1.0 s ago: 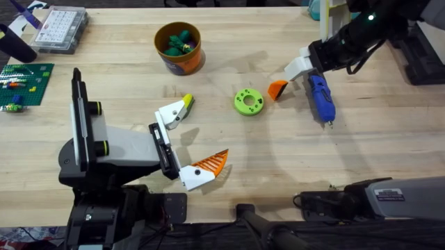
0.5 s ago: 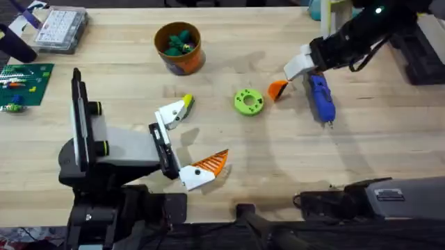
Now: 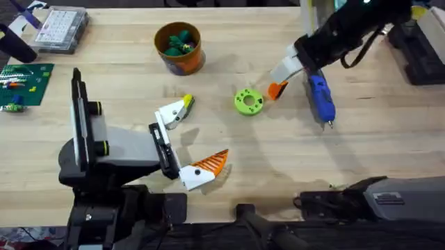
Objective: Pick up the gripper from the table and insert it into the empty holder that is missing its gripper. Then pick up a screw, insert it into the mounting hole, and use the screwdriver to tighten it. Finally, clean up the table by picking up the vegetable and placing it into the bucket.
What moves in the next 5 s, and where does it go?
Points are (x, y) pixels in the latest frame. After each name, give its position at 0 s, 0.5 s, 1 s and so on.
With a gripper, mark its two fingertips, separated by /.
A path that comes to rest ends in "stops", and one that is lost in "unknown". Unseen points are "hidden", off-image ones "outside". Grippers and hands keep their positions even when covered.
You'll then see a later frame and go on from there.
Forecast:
orange gripper finger piece: (277, 90) (277, 90) (277, 90) (277, 90) (277, 90) (277, 90) (277, 90) (280, 77) (288, 56) (287, 49) (282, 8)
robot's right gripper: (279, 80)/(304, 67) (278, 81)/(304, 68) (271, 83)/(296, 72) (268, 90)/(292, 80) (267, 94)/(290, 85) (271, 93)/(287, 86) (279, 89)/(279, 89) (281, 87)/(281, 87) (293, 56)/(293, 56) (293, 49)/(293, 49) (288, 8)/(288, 8)

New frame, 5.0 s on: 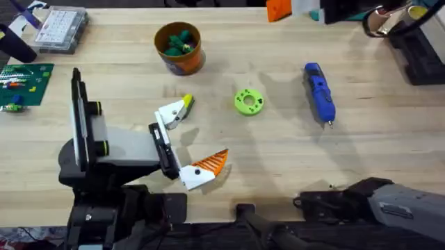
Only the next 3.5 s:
orange gripper finger piece: (282, 8) (259, 0) (251, 1) (250, 18) (237, 53) (226, 77) (221, 97) (220, 106)
robot's right gripper: (288, 8)/(288, 8) outside outside (259, 20)/(259, 20) (248, 54)/(248, 54) (231, 79)/(231, 79) (234, 99)/(234, 99) (228, 106)/(228, 106)

